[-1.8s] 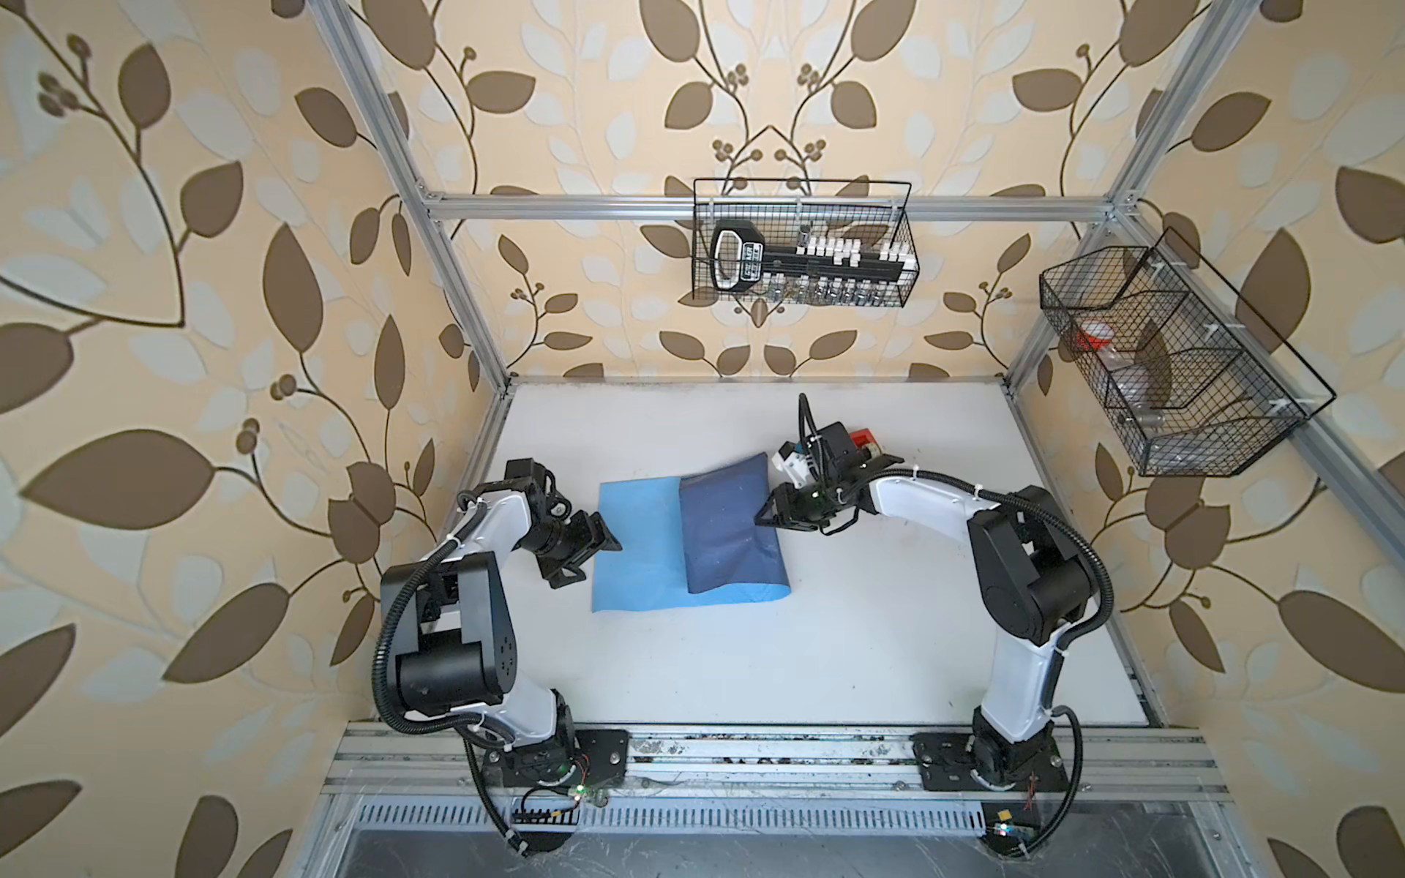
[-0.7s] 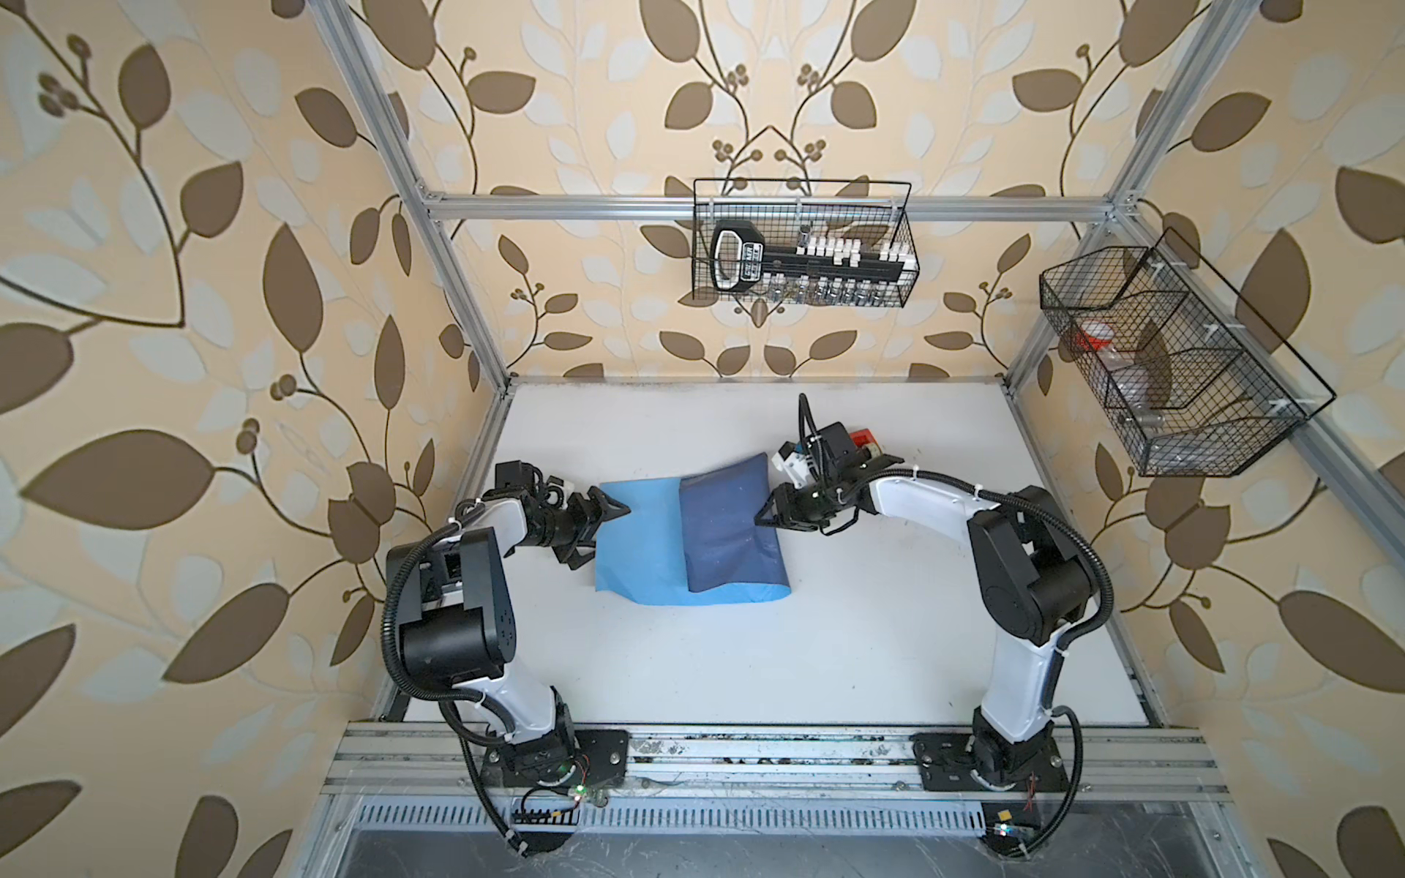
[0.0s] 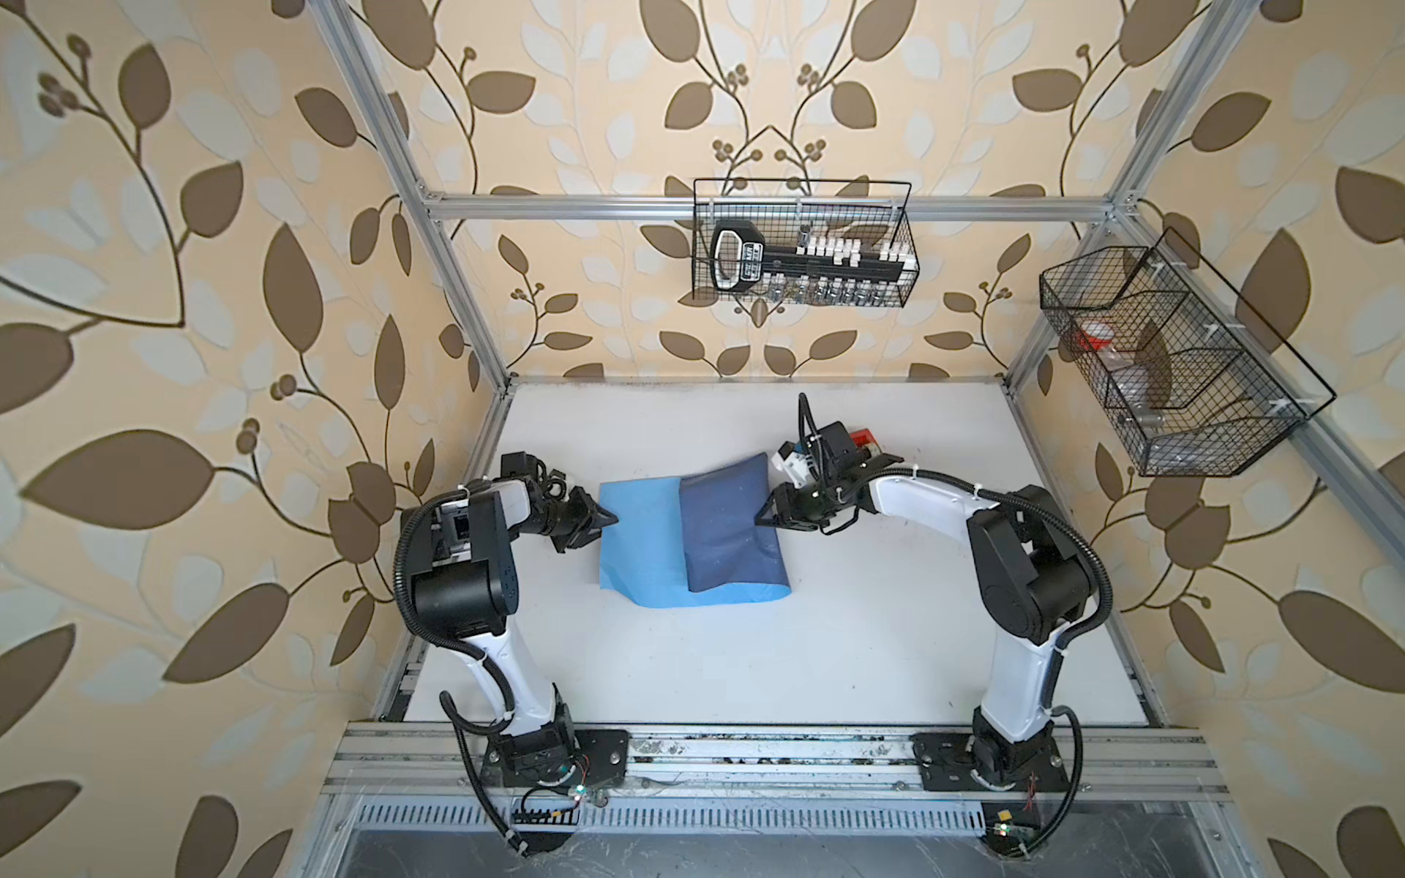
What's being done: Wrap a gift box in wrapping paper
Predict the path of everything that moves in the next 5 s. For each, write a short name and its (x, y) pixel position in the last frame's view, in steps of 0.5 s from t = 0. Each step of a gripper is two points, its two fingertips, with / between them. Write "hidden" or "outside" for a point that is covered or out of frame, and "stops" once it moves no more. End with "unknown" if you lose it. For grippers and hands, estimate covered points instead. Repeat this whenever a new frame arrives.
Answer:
blue wrapping paper: (694, 536) (716, 528) (727, 527) (731, 530) (735, 533) (737, 531) (739, 529) (742, 528) (750, 534) stops
robot's left gripper: (609, 528)/(616, 519) (661, 486)/(662, 486) (699, 502)/(700, 501) (714, 503)/(715, 503) (745, 507)/(746, 507) (752, 496)/(754, 496) (758, 501)/(759, 501) (762, 504)/(763, 503) (775, 510)/(776, 510) stops
robot's right gripper: (758, 522)/(772, 524) (758, 522)/(772, 524) (758, 522)/(772, 524) (758, 522)/(772, 524) (757, 522)/(772, 524) (758, 522)/(773, 524) (760, 522)/(775, 524) (764, 522)/(781, 525) (783, 518)/(798, 523) stops

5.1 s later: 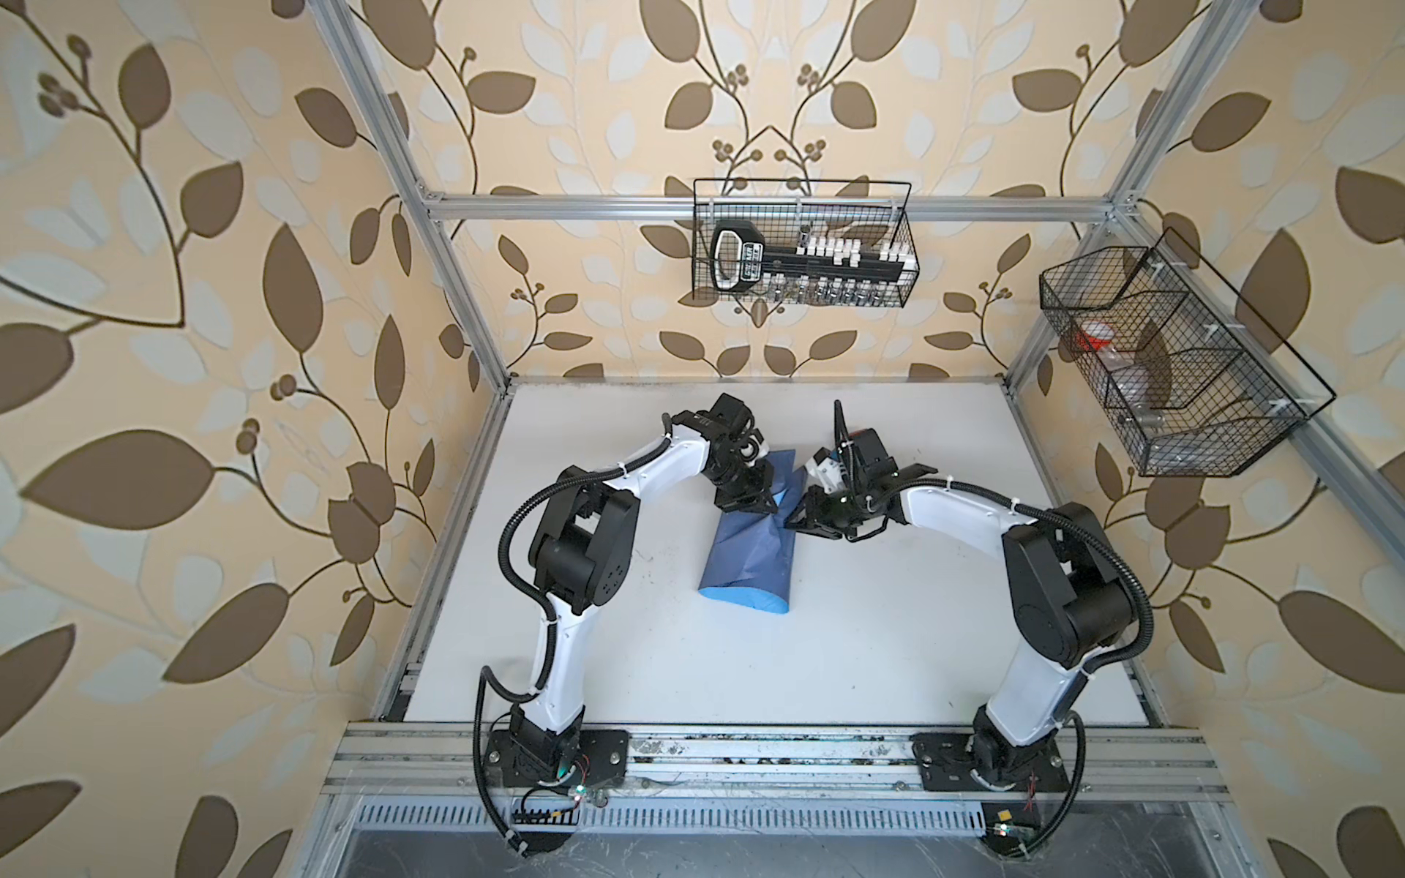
robot's left gripper: (777, 512)/(778, 512) (784, 517)/(786, 516) (790, 525)/(796, 523) (790, 525)/(799, 523) (790, 525)/(799, 522) (790, 525)/(799, 522) (790, 526)/(800, 522) (791, 521)/(805, 516) (692, 497)/(727, 480) (730, 543)/(757, 531) (730, 543)/(756, 533)

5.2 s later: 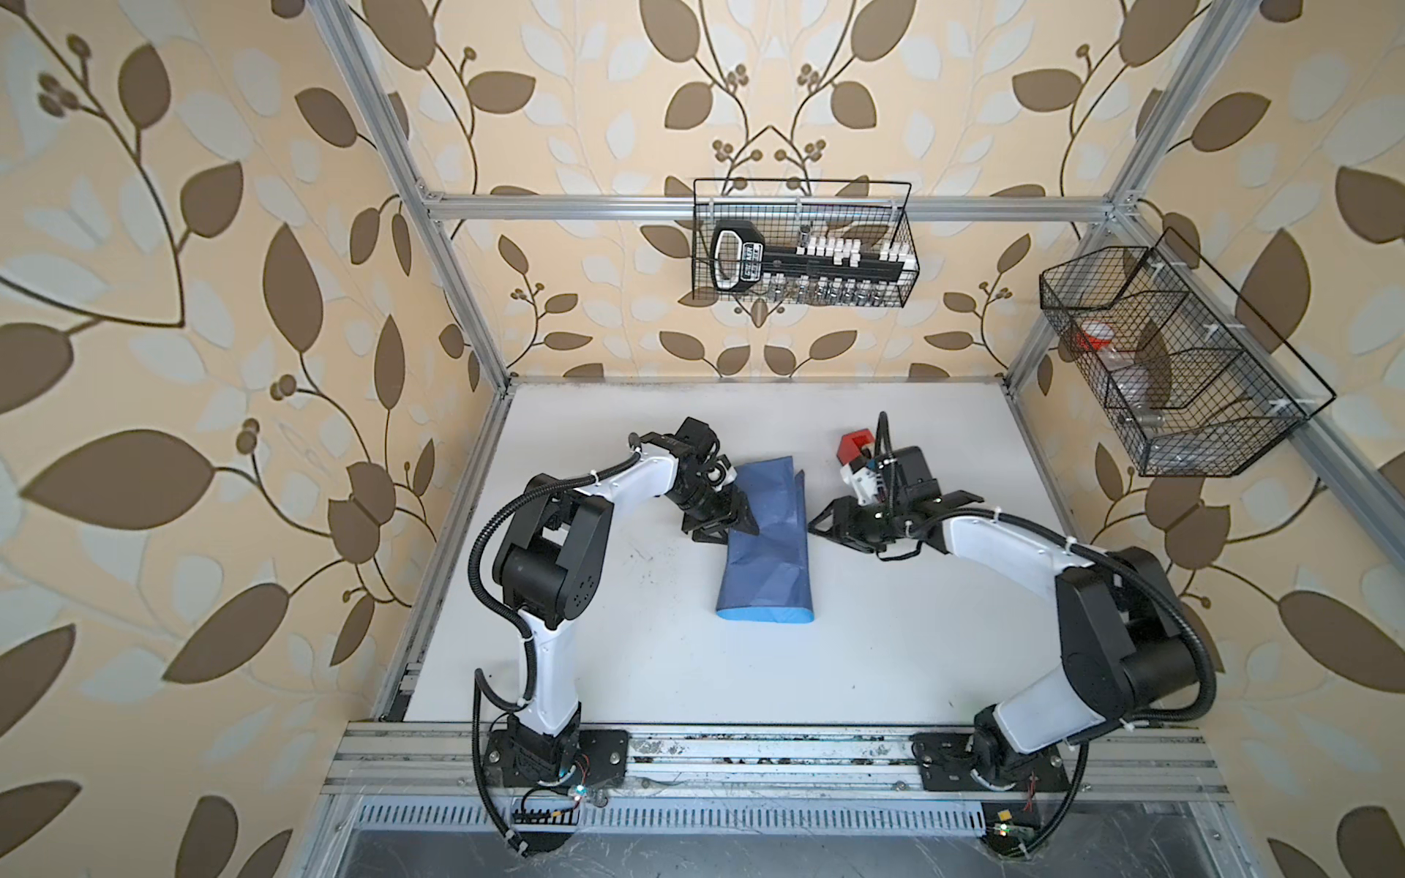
robot's right gripper: (809, 528)/(826, 535) (864, 460)/(899, 465) (856, 475)/(891, 476) (845, 473)/(870, 483) (859, 460)/(867, 470) (849, 475)/(857, 484) (846, 479)/(847, 480) (846, 466)/(846, 466) (853, 444)/(853, 444) stops

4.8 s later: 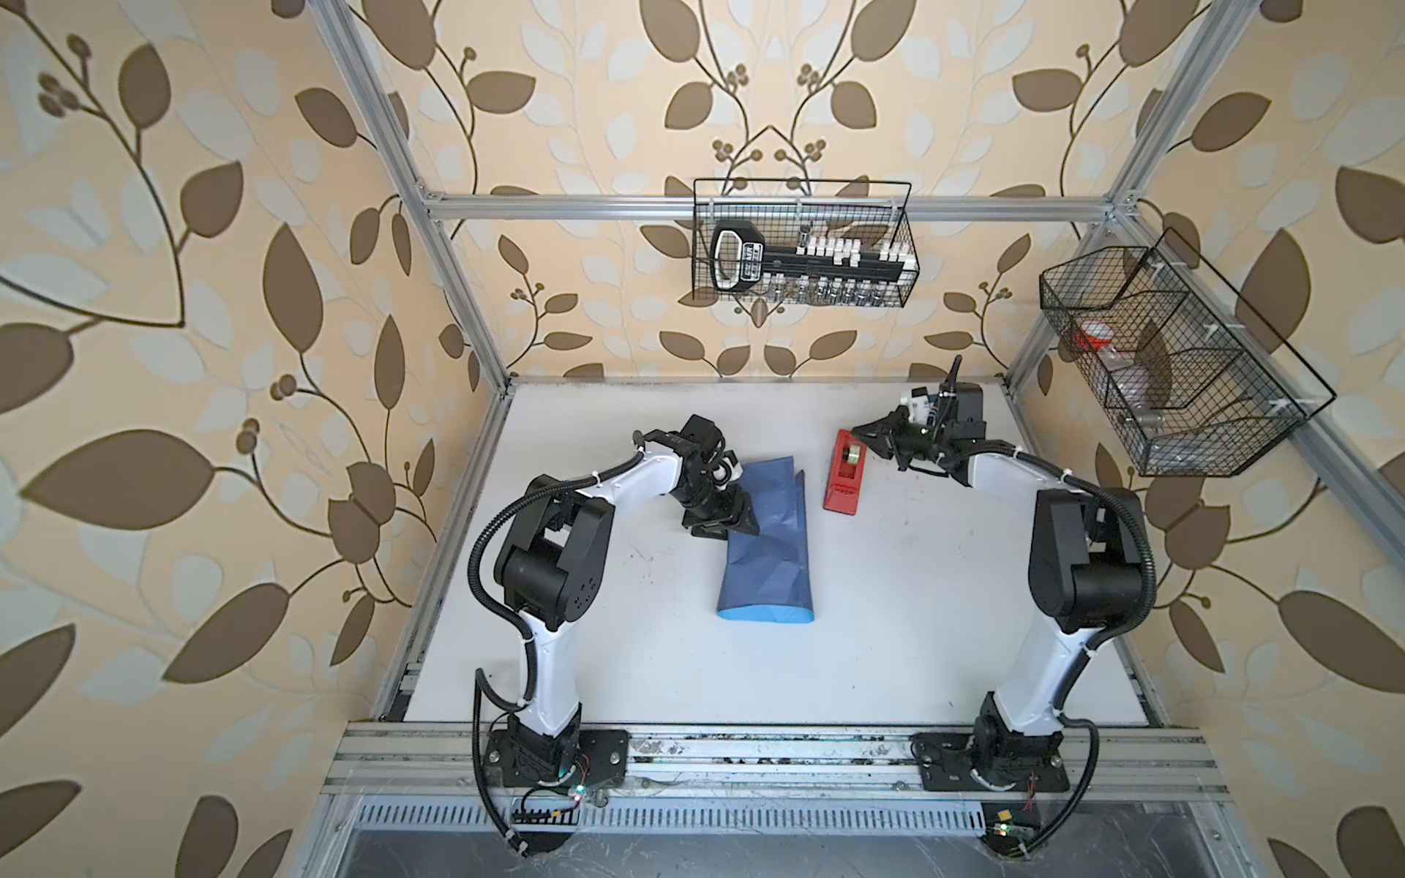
robot's right gripper: (853, 430)/(854, 430) (853, 425)/(854, 425) (850, 438)/(851, 438) (851, 437)/(851, 438) (837, 512)/(838, 512) (837, 514)/(837, 514) (833, 501)/(833, 501) (836, 517)/(836, 517) (786, 517)/(786, 517) (796, 528)/(796, 528) (791, 530)/(791, 530)

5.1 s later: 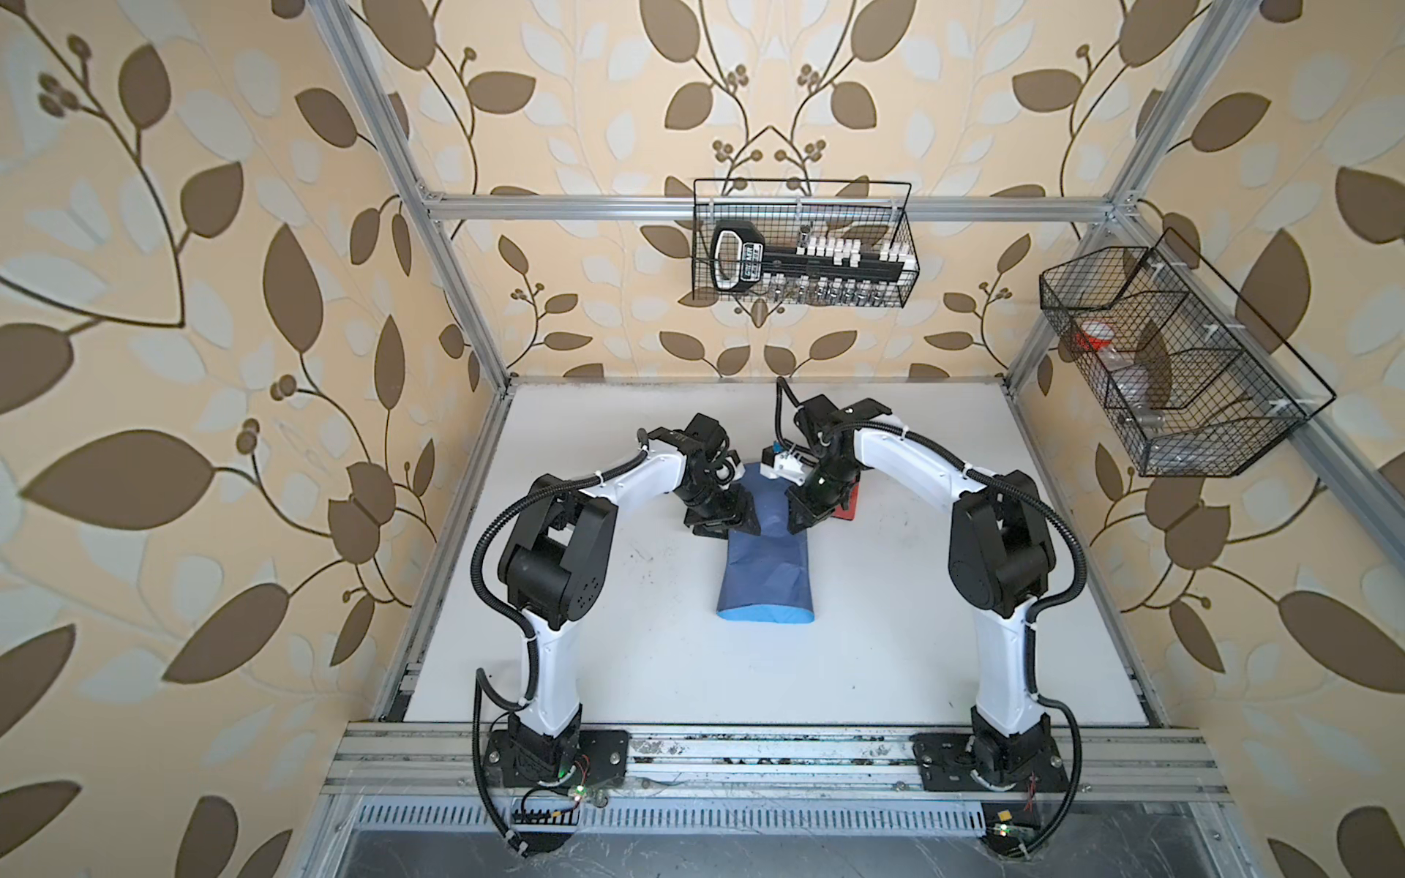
robot's left gripper: (731, 537)/(759, 533) (731, 534)/(759, 532) (729, 525)/(761, 527) (772, 498)/(773, 498) (786, 508)/(787, 508) (786, 507)/(787, 507) (787, 497)/(788, 497) (779, 507)/(779, 507) stops

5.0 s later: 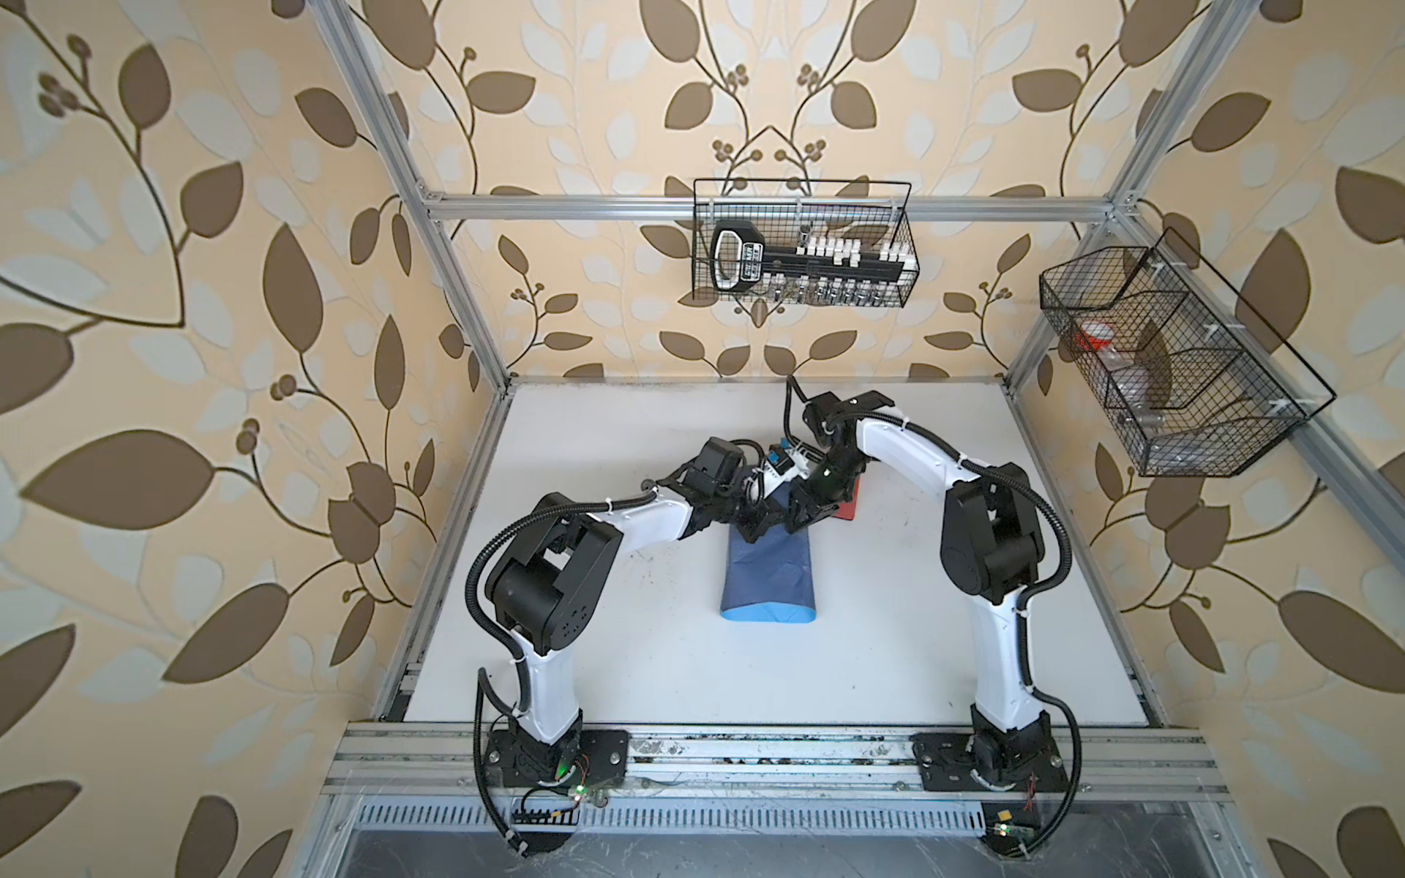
blue wrapping paper: (768, 542) (772, 542) (773, 542) (773, 542) (772, 541) (771, 541) (771, 540) (764, 535) (751, 525) stops
robot's left gripper: (785, 515)/(786, 516) (785, 514)/(786, 515) (785, 514)/(786, 515) (785, 514)/(786, 515) (786, 513)/(787, 514) (770, 488)/(785, 502) (686, 534)/(727, 532) (725, 508)/(752, 508) (708, 498)/(745, 508) (686, 525)/(715, 541) (698, 528)/(717, 538)
robot's right gripper: (790, 529)/(795, 528) (823, 519)/(832, 516) (797, 516)/(798, 516) (795, 527)/(796, 527) (814, 538)/(814, 538) (829, 560)/(830, 560) (810, 542)/(828, 542) (787, 542)/(804, 545) (777, 529)/(795, 533) (773, 482)/(778, 483) (759, 496)/(760, 496)

